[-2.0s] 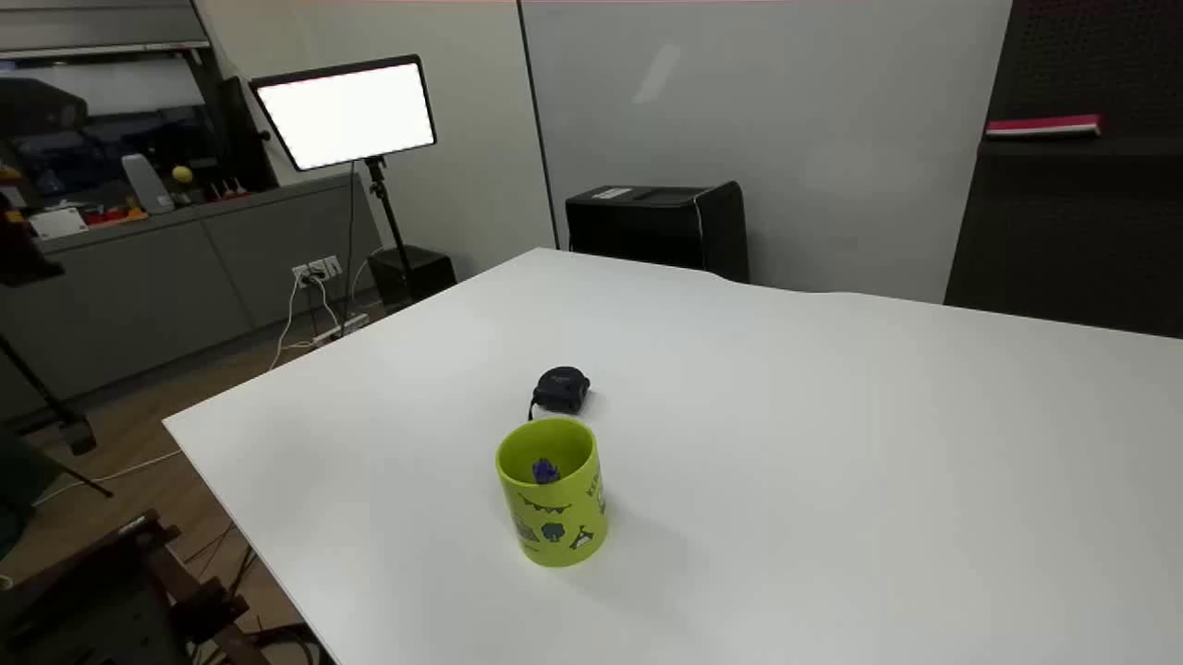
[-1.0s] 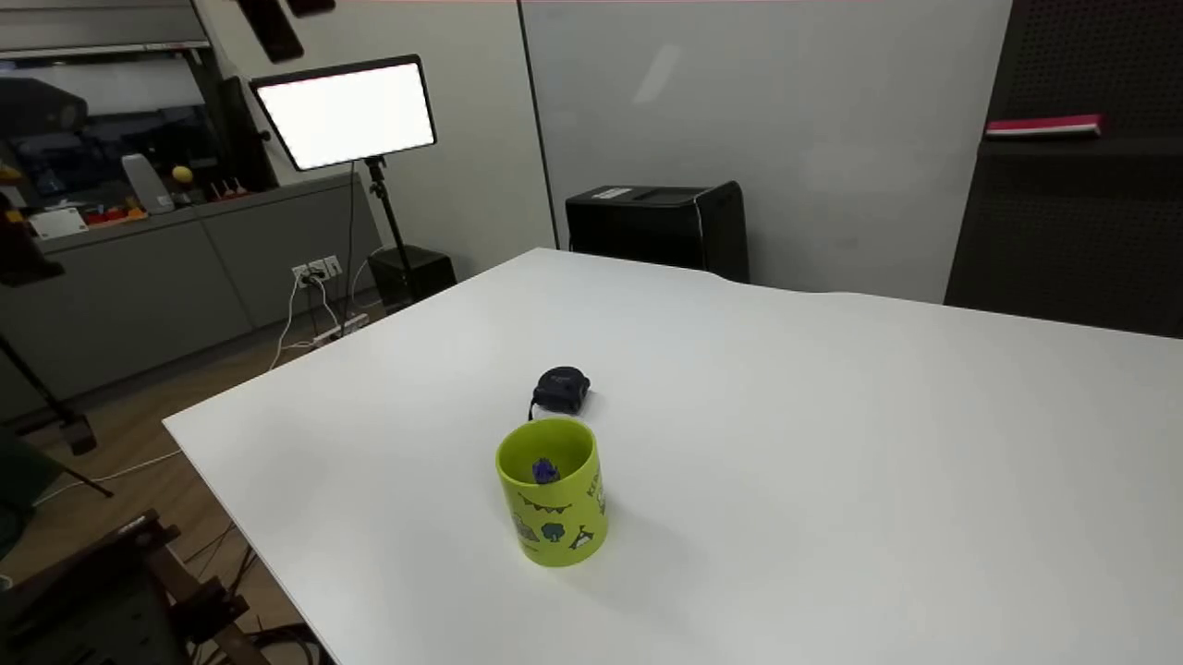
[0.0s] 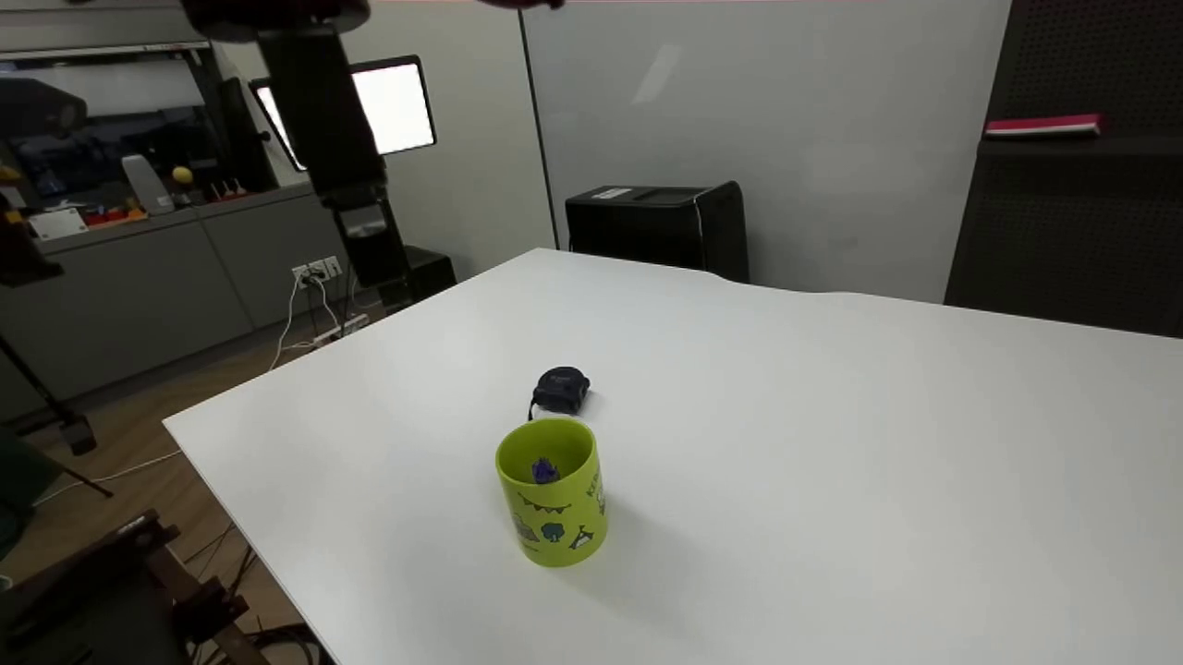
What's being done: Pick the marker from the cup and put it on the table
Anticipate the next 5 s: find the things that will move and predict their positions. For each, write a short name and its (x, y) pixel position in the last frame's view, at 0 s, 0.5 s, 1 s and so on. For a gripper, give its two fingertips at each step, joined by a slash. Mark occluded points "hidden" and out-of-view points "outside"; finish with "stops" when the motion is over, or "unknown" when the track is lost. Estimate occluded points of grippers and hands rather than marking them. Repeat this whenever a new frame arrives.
gripper: (390, 273)/(374, 242) (536, 352)/(505, 284) (554, 420)/(522, 350) (501, 414)/(476, 356) (498, 418)/(474, 360) (498, 418)/(474, 360) (525, 454)/(498, 389) (559, 506)/(531, 427) (570, 537)/(542, 453) (576, 535)/(550, 462) (575, 508)/(563, 478)

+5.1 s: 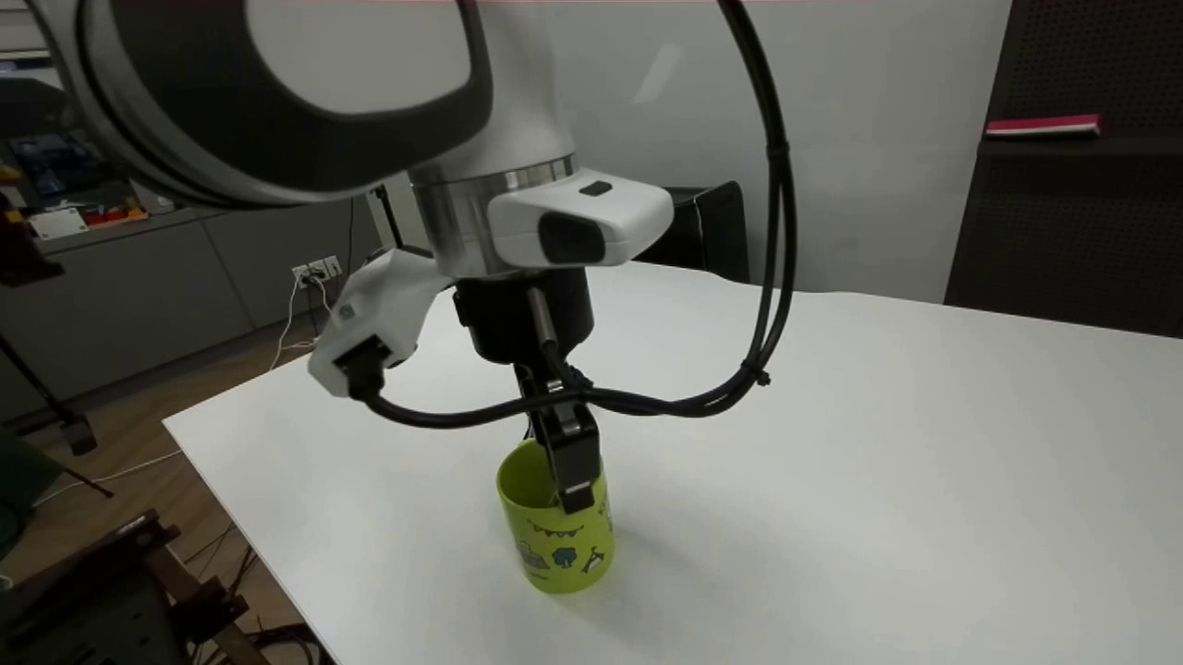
white marker with purple cap: hidden (577, 484) (591, 449) (607, 409) (637, 358) (666, 368) (699, 392) (709, 398) (697, 394) (711, 405) (772, 448)
gripper: (580, 501)/(569, 474) (605, 444)/(595, 428) (615, 401)/(608, 391) (633, 339)/(626, 330) (668, 270)/(660, 263) (686, 309)/(677, 300) (732, 334)/(723, 324) (728, 362)/(722, 351) (717, 355)/(712, 343) (721, 370)/(714, 353) (717, 438)/(703, 388)

